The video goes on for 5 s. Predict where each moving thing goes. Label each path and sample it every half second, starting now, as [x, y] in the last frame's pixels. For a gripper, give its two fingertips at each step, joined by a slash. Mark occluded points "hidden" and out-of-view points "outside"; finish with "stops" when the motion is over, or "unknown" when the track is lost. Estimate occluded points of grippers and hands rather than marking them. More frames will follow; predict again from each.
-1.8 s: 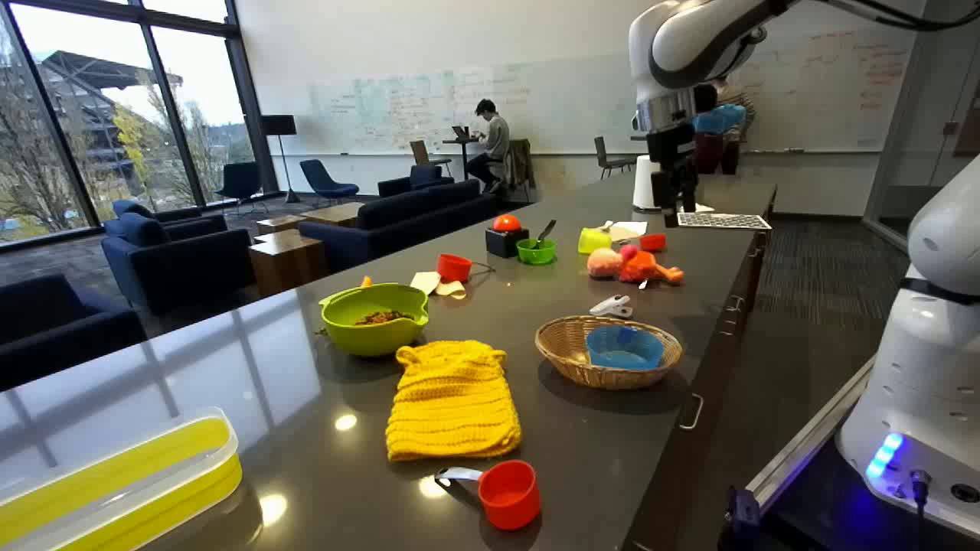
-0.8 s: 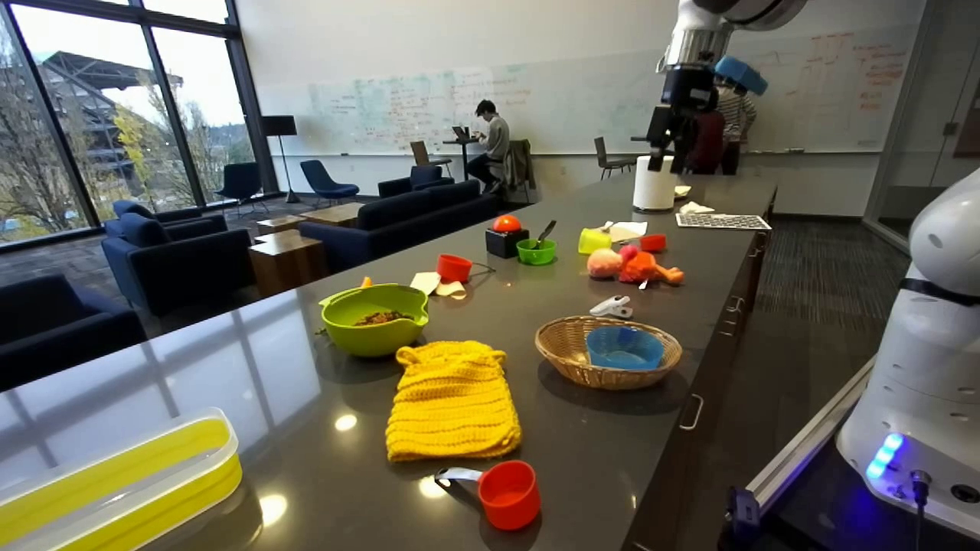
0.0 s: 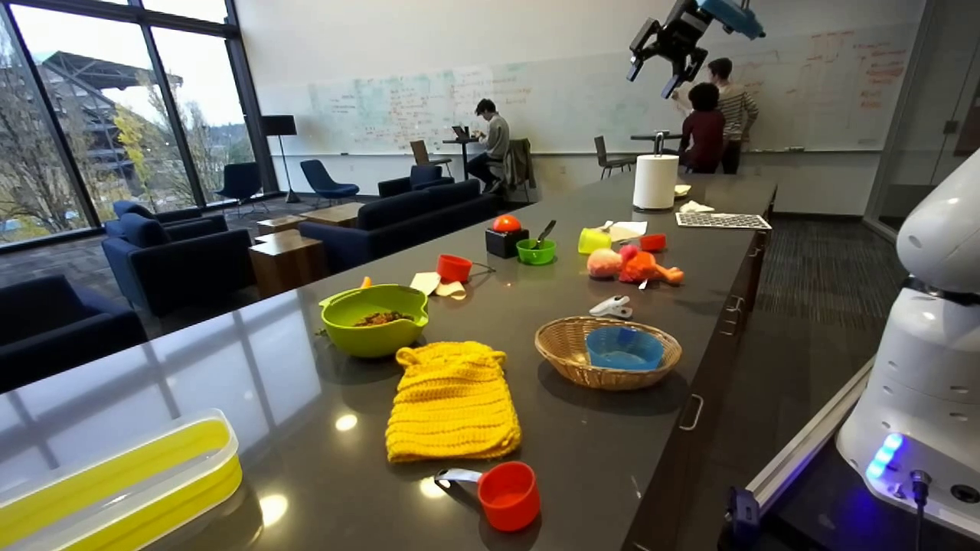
gripper: [660, 100]/[629, 85] [662, 143]/[625, 136] [674, 201]/[634, 203] [724, 218]/[684, 229] [692, 227]/[659, 242] [641, 235]/[612, 246] [660, 237]/[629, 254] [659, 238]/[628, 256] [663, 283]/[641, 312] [667, 298]/[660, 337] [651, 298]/[642, 337]

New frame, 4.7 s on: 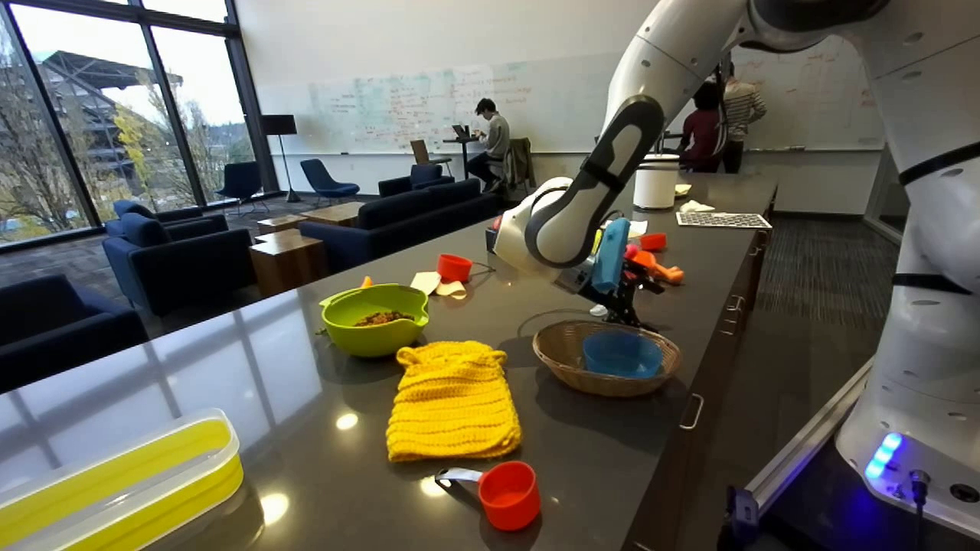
gripper: [661, 295]/[655, 334] [649, 297]/[639, 336] [641, 274]/[621, 309] [633, 285]/[618, 321] [625, 284]/[610, 319] [612, 209]/[579, 229] [607, 181]/[569, 196] [538, 99]/[487, 92] [498, 91]/[439, 81] [472, 79]/[413, 68] [455, 74]/[397, 60]

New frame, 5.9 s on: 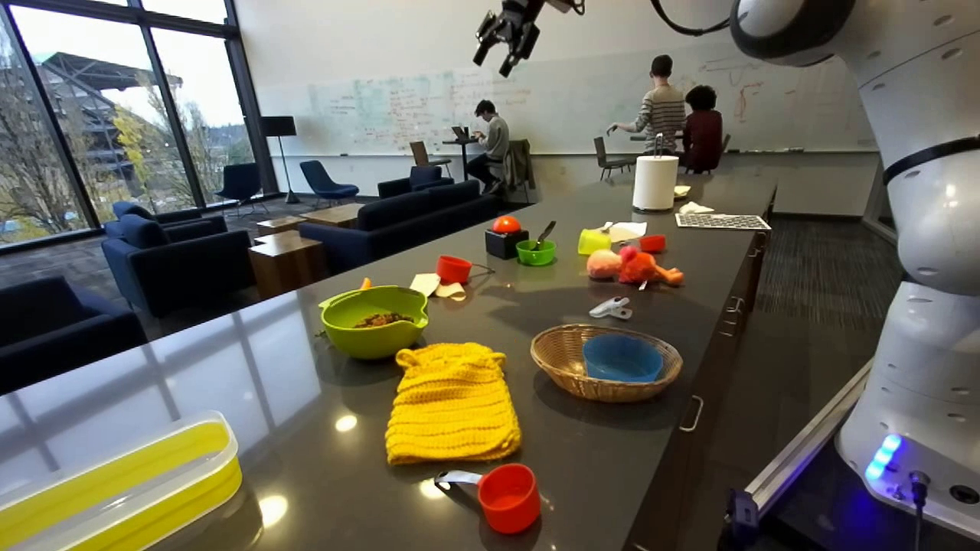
gripper: [502, 75]/[477, 64] [497, 102]/[486, 99] [494, 125]/[495, 127] [504, 141]/[516, 146] [515, 145]/[530, 149] [480, 138]/[491, 137] [485, 158]/[497, 160] [511, 171]/[526, 175] [513, 166]/[530, 174] [537, 192]/[556, 204] [548, 192]/[567, 208]

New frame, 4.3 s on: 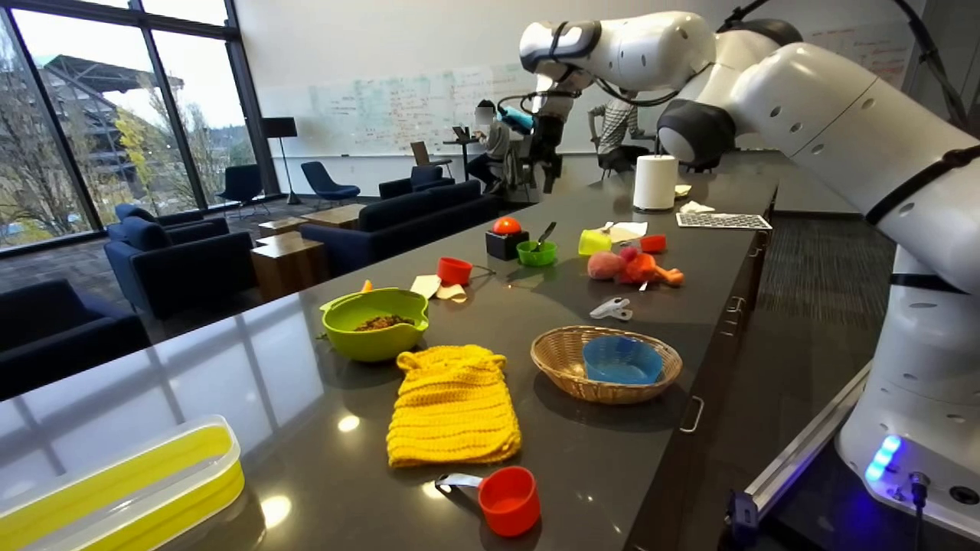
gripper: [529, 183]/[547, 192] [542, 194]/[562, 209] [560, 188]/[580, 208] [541, 179]/[559, 199] [560, 219]/[584, 230] [597, 236]/[625, 246] [605, 247]/[635, 261] [603, 248]/[633, 265] [609, 257]/[624, 266] [614, 257]/[625, 263] [646, 259]/[674, 270]

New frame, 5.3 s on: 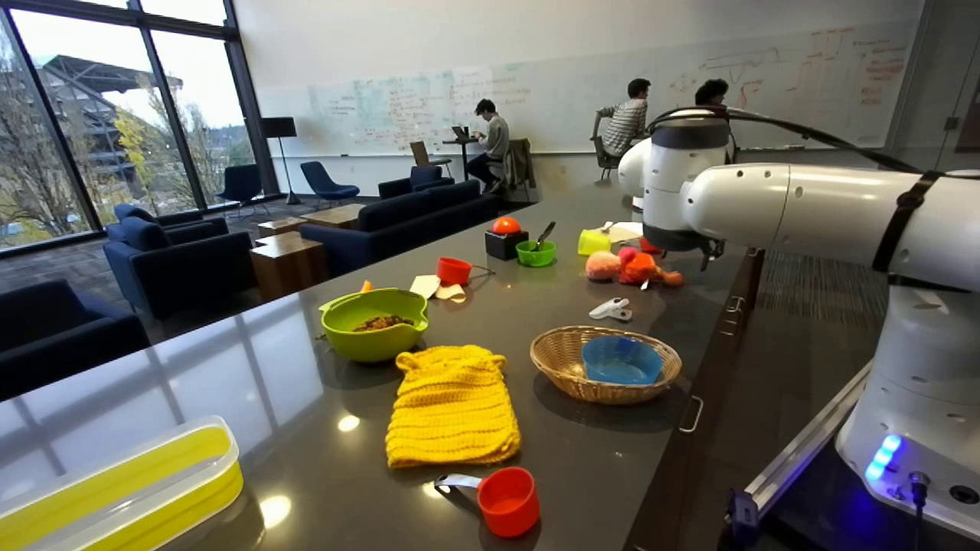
gripper: [665, 258]/[701, 270] [667, 257]/[704, 268] [668, 256]/[705, 268] [675, 263]/[712, 273] [665, 272]/[700, 279] [641, 269]/[676, 281] [658, 266]/[692, 282] [672, 270]/[705, 285] [682, 277]/[699, 285] [676, 275]/[697, 285] [685, 281]/[692, 284]

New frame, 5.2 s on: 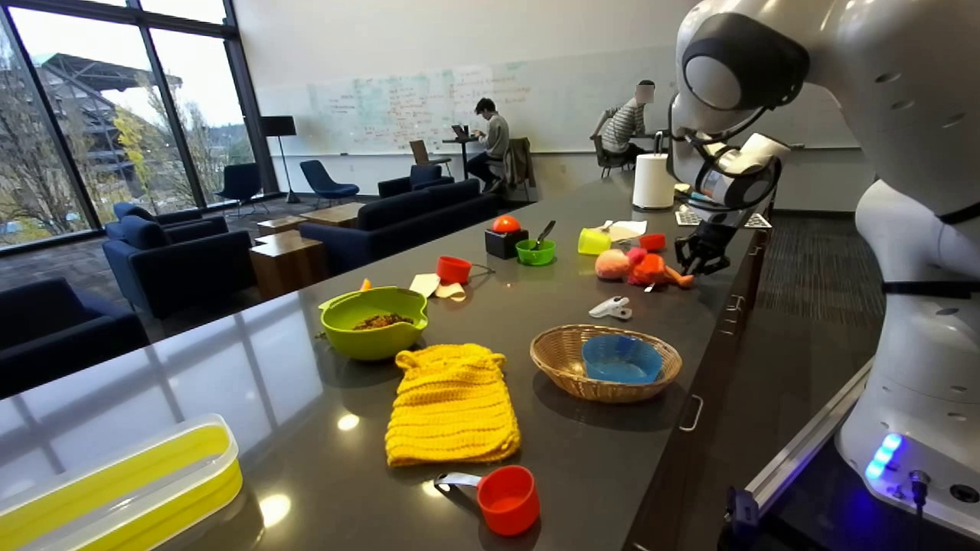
pink and orange plush toy: [639, 268] [617, 266] [632, 257] [669, 251] [669, 245] [651, 221] [652, 192] [667, 176] [689, 173] [671, 215] [658, 285]
gripper: [680, 281]/[685, 283] [655, 243]/[659, 245] [659, 222]/[664, 224] [701, 210]/[706, 213] [689, 189]/[695, 192] [674, 161]/[680, 163] [663, 126]/[669, 128] [708, 111]/[714, 112] [715, 113]/[722, 111] [677, 132]/[685, 129] [678, 225]/[705, 222]

